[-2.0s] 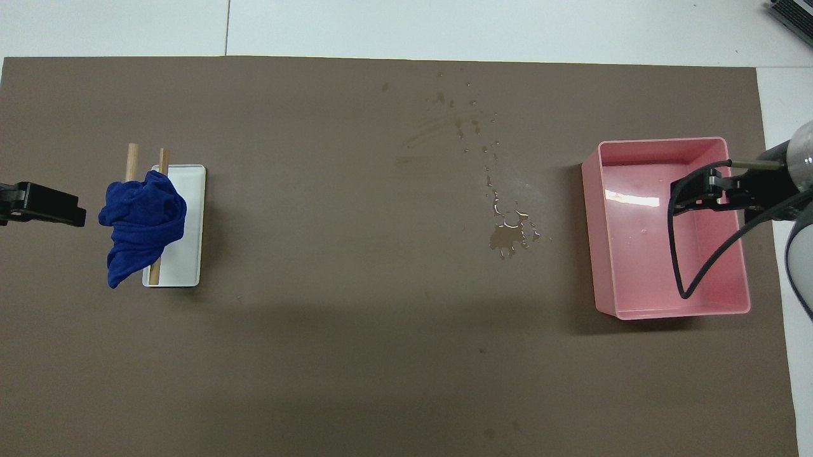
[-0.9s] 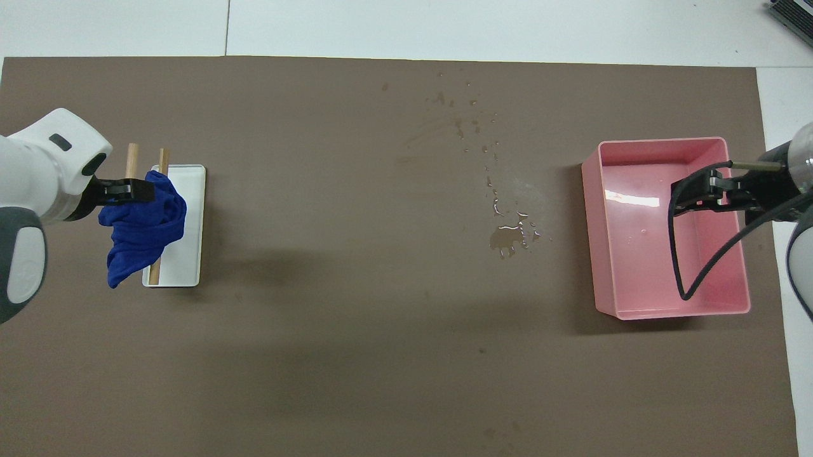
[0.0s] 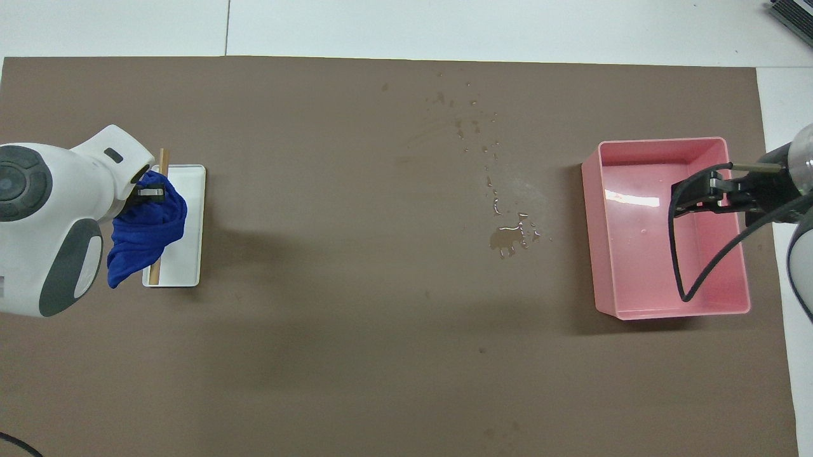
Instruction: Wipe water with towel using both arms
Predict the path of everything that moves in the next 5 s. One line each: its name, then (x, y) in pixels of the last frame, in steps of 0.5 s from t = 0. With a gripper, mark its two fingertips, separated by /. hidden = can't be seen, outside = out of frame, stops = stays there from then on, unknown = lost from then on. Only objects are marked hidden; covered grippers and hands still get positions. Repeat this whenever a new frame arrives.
blue towel: (144, 223) (145, 221) (151, 192) (230, 160) (356, 144) (385, 181) (409, 183) (411, 211) (418, 190) (427, 201) (428, 191)
robot's left gripper: (140, 193)/(120, 194) (135, 184)/(128, 187) (141, 137)/(139, 145) (203, 92)/(204, 102) (323, 115)/(324, 127) (370, 127)/(370, 139) (396, 146)/(393, 157) (406, 162)/(401, 172) (411, 143)/(407, 153) (422, 154)/(417, 163) (421, 153)/(416, 162)
robot's right gripper: (746, 218)/(675, 210) (743, 218)/(671, 211) (739, 219)/(667, 212) (713, 222)/(642, 216) (657, 210)/(595, 199) (572, 203)/(523, 162) (509, 178)/(477, 117) (470, 183)/(451, 116) (443, 223)/(425, 162) (422, 220)/(406, 157) (386, 225)/(370, 167)

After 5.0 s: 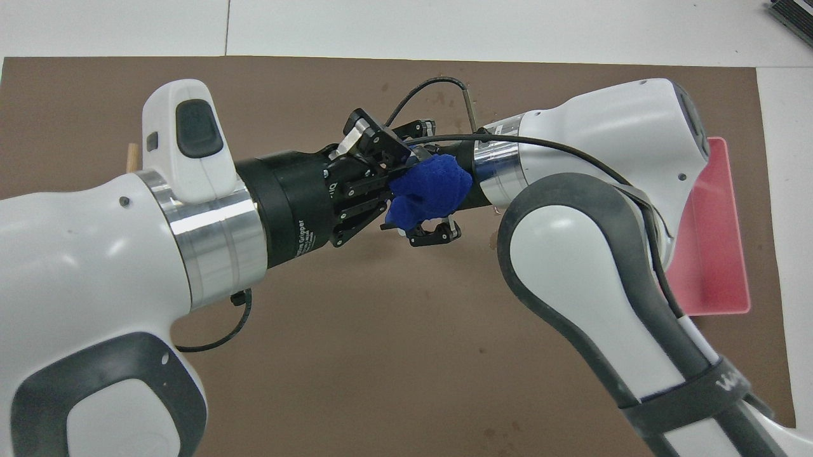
blue towel: (428, 190) (425, 190) (402, 205) (446, 194) (474, 251) (532, 267) (522, 282) (517, 268) (513, 255) (510, 234) (500, 185)
robot's left gripper: (421, 153)/(416, 162) (415, 155)/(411, 164) (368, 148)/(351, 188) (278, 154)/(243, 214) (174, 185)/(118, 226) (121, 208)/(49, 226) (113, 218)/(40, 217) stops
robot's right gripper: (385, 225)/(370, 167) (392, 180)/(390, 172) (418, 164)/(417, 159) (431, 168)/(429, 164) (508, 218)/(505, 215) (536, 266)/(532, 264) (539, 267)/(535, 265) (519, 232)/(516, 230) (511, 206)/(508, 204) (501, 176)/(498, 175) (491, 127)/(489, 126)

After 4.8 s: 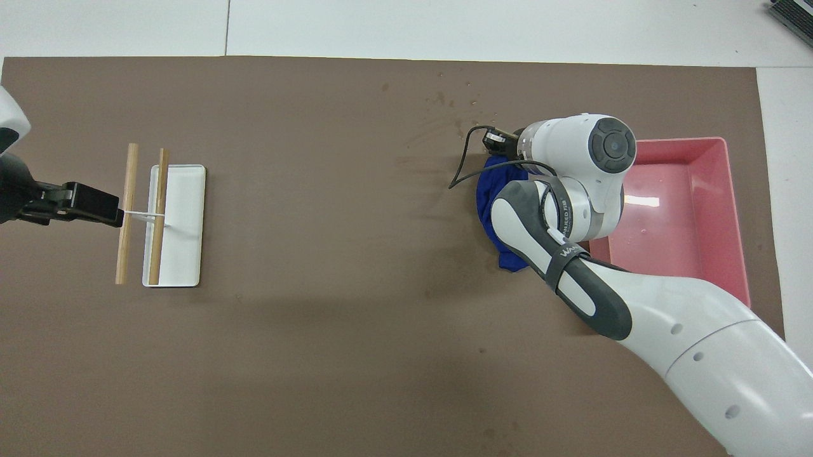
blue towel: (507, 211) (490, 146) (483, 120) (497, 140) (544, 204) (614, 235) (677, 221) (700, 225) (666, 261) (648, 267) (639, 268)
robot's left gripper: (110, 218)/(40, 217) (110, 218)/(40, 217) (110, 218)/(40, 217) (110, 218)/(40, 217) (110, 218)/(40, 217) (110, 218)/(40, 217) (104, 218)/(33, 217) (96, 218)/(22, 217) stops
robot's right gripper: (495, 152)/(492, 150) (476, 87)/(474, 86) (470, 64)/(467, 62) (489, 104)/(486, 102) (538, 198)/(534, 196) (639, 214)/(634, 212) (744, 201)/(740, 200) (724, 211)/(720, 210) (688, 272)/(684, 271) (668, 276)/(656, 273) (691, 268)/(651, 259)

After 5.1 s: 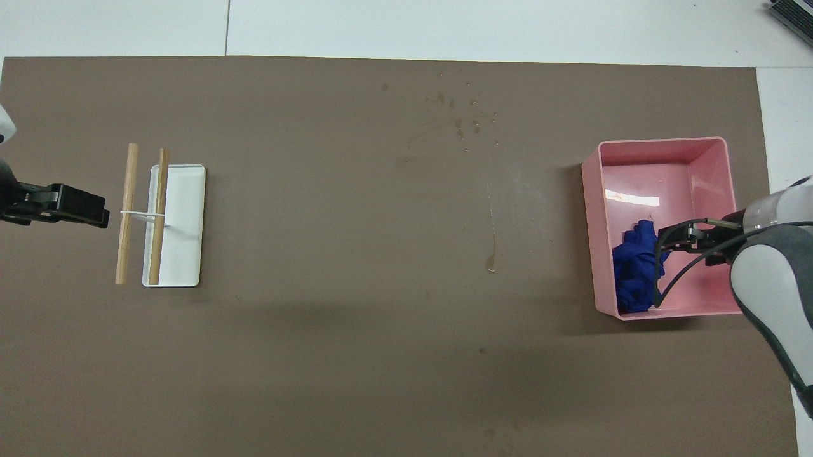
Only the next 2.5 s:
robot's right gripper: (704, 260)/(655, 248) (747, 229)/(684, 225) (750, 209)/(678, 207) (754, 215)/(681, 213) (768, 230)/(696, 226) (774, 221)/(701, 217)

